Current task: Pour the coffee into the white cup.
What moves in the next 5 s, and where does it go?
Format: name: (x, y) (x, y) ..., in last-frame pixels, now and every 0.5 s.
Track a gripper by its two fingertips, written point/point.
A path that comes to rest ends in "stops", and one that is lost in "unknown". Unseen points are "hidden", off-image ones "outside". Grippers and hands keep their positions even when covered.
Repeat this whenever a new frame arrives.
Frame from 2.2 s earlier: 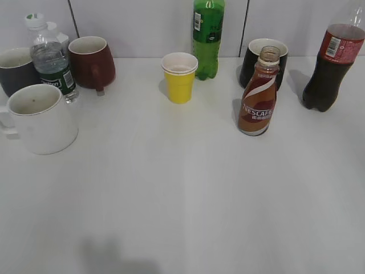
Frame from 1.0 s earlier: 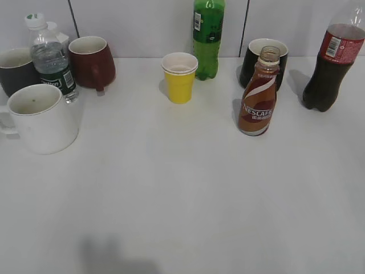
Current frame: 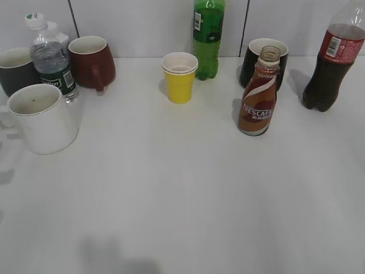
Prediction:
white mug: (41, 119) (41, 119) (41, 119) (43, 118) (43, 118) (44, 117) (59, 111) (74, 106) (104, 115) (111, 120) (116, 103)
robot's left gripper: outside outside outside/(8, 121) outside/(17, 115) outside/(16, 113) (15, 106)/(17, 106) (24, 91)/(26, 92) (53, 83)/(55, 84) (97, 87)/(99, 88) (106, 90)/(107, 92) (110, 67)/(112, 69)

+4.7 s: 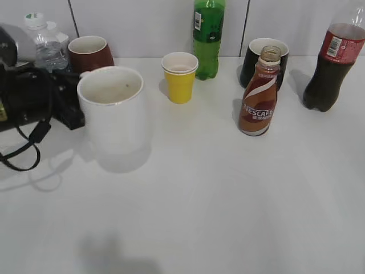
white mug: (114, 110) (117, 97) (117, 98) (117, 98) (117, 98) (117, 99) (129, 109) (163, 104) (215, 105) (229, 111) (242, 117)
brown Nescafe coffee bottle: (259, 94) (259, 94) (259, 94) (259, 94) (259, 94) (258, 94) (257, 86) (261, 43) (284, 12) (286, 22) (289, 32)
robot's left gripper: (108, 81)/(109, 82) (110, 67)/(112, 68) (110, 69)/(111, 70) (110, 69)/(111, 70) (110, 69)/(111, 70) (110, 70)/(112, 71) (118, 76)/(119, 77) (159, 69)/(160, 70) (216, 70)/(217, 71) (238, 79)/(240, 81) (238, 79)/(240, 81)
robot's right gripper: outside outside outside (275, 125)/(307, 113) (248, 118)/(274, 108) (230, 106)/(250, 96) (230, 105)/(249, 94) (233, 63)/(254, 38) (249, 33)/outside (260, 44)/(272, 1) (264, 45)/(271, 3)

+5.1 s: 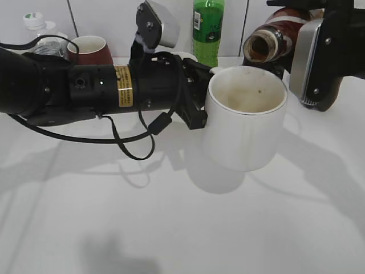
white mug: (244, 118) (244, 119) (244, 119) (243, 119) (243, 120) (243, 120) (243, 120) (243, 120) (238, 111) (202, 101) (141, 100)
brown Nescafe coffee bottle: (290, 33) (290, 34) (291, 33) (291, 32) (292, 27) stops
robot's left gripper: (238, 79)/(239, 81) (237, 80)/(238, 82) (237, 80)/(238, 82) (237, 80)/(238, 82) (236, 80)/(238, 82) (236, 81)/(237, 82) (236, 81)/(237, 83) (236, 81)/(237, 83) (228, 71)/(230, 72) (213, 65)/(214, 66) (130, 69)/(132, 70)
robot's right gripper: (264, 45)/(270, 3) (266, 45)/(269, 3) (268, 41)/outside (269, 40)/outside (273, 33)/outside (273, 32)/outside (274, 32)/outside (274, 32)/outside (267, 39)/outside (258, 48)/(284, 25) (253, 38)/(280, 21)

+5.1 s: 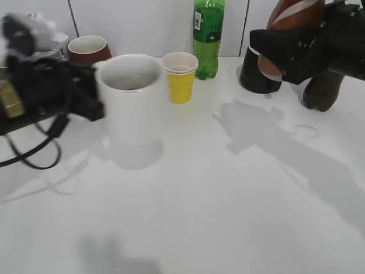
white mug: (132, 99) (69, 94) (54, 103) (59, 107) stops
brown Nescafe coffee bottle: (291, 26) (289, 22) (289, 22) (290, 22) (294, 21) (297, 35) (283, 70) (272, 91) stops
robot's left gripper: (113, 71)/(115, 72) (42, 76)/(44, 76) (26, 88)/(28, 89) (33, 96)/(35, 97) (25, 96)/(39, 97) (8, 102)/(24, 103) outside outside outside/(17, 97) outside/(11, 138) outside
robot's right gripper: (252, 36)/(278, 19) (250, 32)/(277, 15) (251, 31)/(277, 15) (251, 30)/(277, 14) (252, 29)/(279, 13) (274, 35)/(303, 25) (249, 89)/(273, 81) (245, 99)/(271, 92) (256, 113)/(287, 104) (293, 126)/(329, 123) outside

